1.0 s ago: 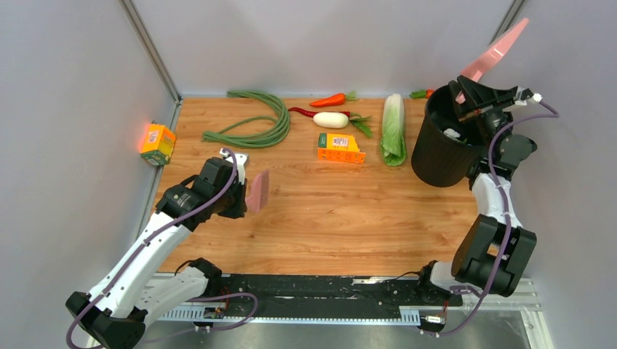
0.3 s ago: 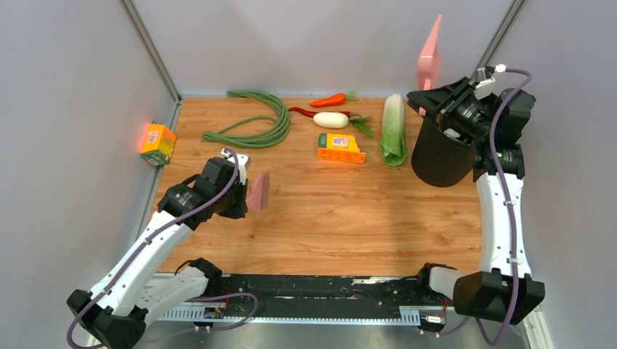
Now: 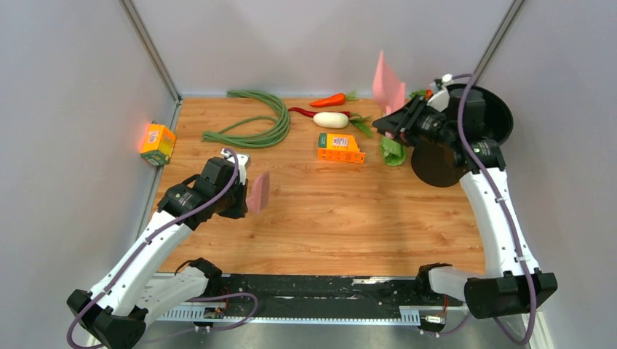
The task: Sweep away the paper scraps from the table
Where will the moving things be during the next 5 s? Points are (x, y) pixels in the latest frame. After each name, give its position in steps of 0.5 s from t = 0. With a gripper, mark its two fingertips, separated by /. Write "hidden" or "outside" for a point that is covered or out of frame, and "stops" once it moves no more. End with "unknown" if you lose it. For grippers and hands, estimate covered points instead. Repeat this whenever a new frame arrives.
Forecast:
pink dustpan: (389, 90) (361, 159) (346, 194) (342, 196) (345, 196) stops
pink hand brush: (255, 194) (255, 194) (255, 194) (255, 193) (256, 191) (257, 189) (261, 192) (268, 191) stops
robot's left gripper: (245, 209)/(245, 209) (245, 209)/(245, 209) (245, 209)/(245, 209) (245, 209)/(245, 209) (248, 210)/(248, 210) (252, 194)/(252, 194) (261, 206)/(261, 206) (268, 214)/(271, 198) (264, 223)/(269, 205) (233, 209)/(244, 192) (186, 191)/(203, 182)
robot's right gripper: (375, 123)/(378, 127) (344, 199)/(350, 202) (346, 217)/(352, 220) (346, 222)/(353, 223) (338, 220)/(357, 222) (329, 195)/(357, 198) (336, 201)/(363, 205) (340, 204)/(367, 209) (340, 204)/(368, 209) (337, 197)/(365, 201) (349, 166)/(375, 170)

